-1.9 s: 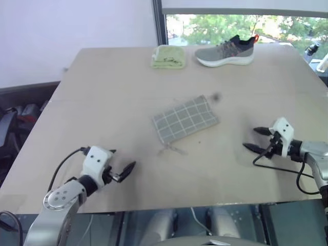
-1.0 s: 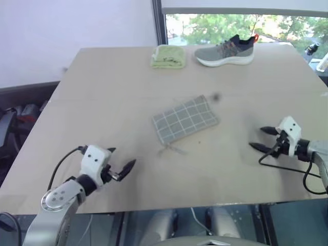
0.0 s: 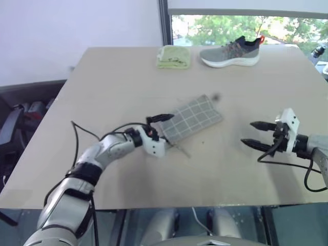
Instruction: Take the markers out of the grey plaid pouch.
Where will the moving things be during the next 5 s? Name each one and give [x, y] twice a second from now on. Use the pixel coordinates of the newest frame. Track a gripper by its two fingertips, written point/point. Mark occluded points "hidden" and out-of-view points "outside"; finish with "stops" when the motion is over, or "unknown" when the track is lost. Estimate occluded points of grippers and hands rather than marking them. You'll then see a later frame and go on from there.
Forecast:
left gripper: [174, 115]/[174, 138] [182, 121]/[180, 130] [184, 122]/[183, 128] [186, 124]/[184, 126] [186, 124]/[185, 126] [187, 125]/[186, 128] [186, 134]/[185, 137] [182, 133]/[181, 136] [183, 130]/[182, 133] stops
right gripper: [250, 124]/[240, 140] [218, 136]/[209, 153] [204, 133]/[195, 148] [193, 132]/[186, 142] [189, 135]/[188, 138] [194, 130]/[194, 132] [266, 113]/[265, 120] [237, 120]/[231, 126] [214, 123]/[210, 126] [202, 127]/[201, 129] [201, 127]/[200, 129]

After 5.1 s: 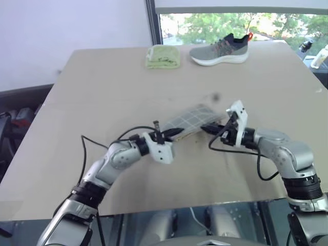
grey plaid pouch: [189, 122] [189, 121] [189, 121] [189, 121] [189, 120] [189, 118] [191, 118] [192, 120] [194, 122] [195, 125] [196, 125]
left gripper: [184, 129]/[183, 131] [183, 127]/[182, 130] [183, 128]/[182, 130] [183, 128]/[182, 130] [186, 126]/[184, 128] [188, 123]/[187, 126] [188, 122]/[188, 125] [186, 120]/[187, 124] [188, 125]/[190, 128] [191, 130]/[193, 133] [192, 131]/[193, 134]
right gripper: [201, 126]/[200, 128] [205, 129]/[204, 131] [206, 127]/[205, 129] [208, 125]/[207, 127] [201, 125]/[200, 127] [195, 121]/[194, 125] [194, 115]/[191, 125] [194, 113]/[188, 124] [191, 115]/[188, 124] [188, 118]/[187, 125] [190, 119]/[190, 126]

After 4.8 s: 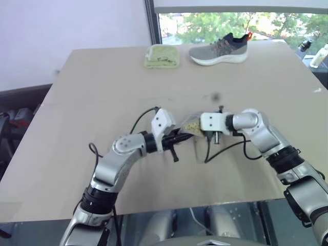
grey plaid pouch: [196, 126] [197, 125] [199, 126] [205, 137] [204, 150] [204, 149] [204, 149] [202, 147] [199, 146] [197, 146] [192, 138]
left gripper: [192, 132]/[194, 135] [191, 130]/[193, 133] [192, 129]/[192, 131] [194, 138]/[194, 140] [194, 151]/[194, 153] [194, 153]/[194, 155] [194, 155]/[194, 157] [193, 156]/[193, 158] [195, 148]/[195, 150] [193, 149]/[194, 151] [187, 143]/[188, 145]
right gripper: [187, 118]/[187, 127] [193, 119]/[193, 126] [201, 120]/[204, 131] [204, 126]/[213, 149] [197, 144]/[204, 161] [197, 144]/[205, 161] [197, 143]/[206, 160] [199, 141]/[207, 155] [192, 145]/[195, 151] [188, 147]/[191, 152] [184, 139]/[186, 143]

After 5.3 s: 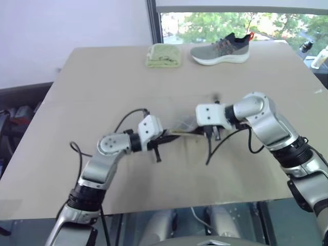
grey plaid pouch: [187, 126] [181, 111] [172, 106] [177, 113] [189, 120] [201, 134] [204, 147] [202, 149] [200, 149] [195, 140] [187, 120]
green highlighter marker: hidden hidden [224, 121] [249, 122] [250, 122] hidden hidden hidden hidden hidden hidden
left gripper: [179, 133]/[180, 135] [178, 117]/[179, 120] [163, 113]/[164, 115] [167, 119]/[169, 121] [177, 124]/[178, 126] [191, 141]/[192, 143] [194, 153]/[195, 155] [194, 155]/[195, 157] [193, 155]/[194, 157] [189, 146]/[190, 148] [182, 128]/[183, 131]
right gripper: [180, 124]/[181, 129] [187, 114]/[187, 119] [225, 118]/[224, 124] [238, 117]/[235, 124] [195, 108]/[195, 111] [198, 130]/[198, 136] [196, 145]/[201, 155] [194, 147]/[198, 156] [189, 148]/[192, 154] [189, 139]/[190, 143] [195, 123]/[195, 127]

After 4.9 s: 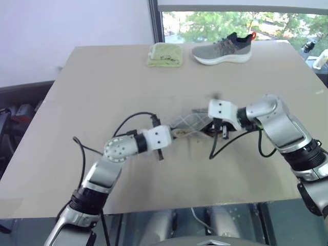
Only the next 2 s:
grey plaid pouch: [190, 124] [175, 107] [152, 107] [128, 113] [123, 116]
black marker with red cap: hidden [194, 118] [227, 127] [242, 131] [244, 131]
left gripper: [184, 130]/[186, 132] [173, 123]/[174, 126] [150, 116]/[151, 119] [127, 126]/[128, 129] [95, 128]/[116, 143]
right gripper: [196, 125]/[196, 129] [192, 117]/[192, 121] [229, 127]/[228, 130] [246, 130]/[244, 134] [225, 128]/[221, 148]

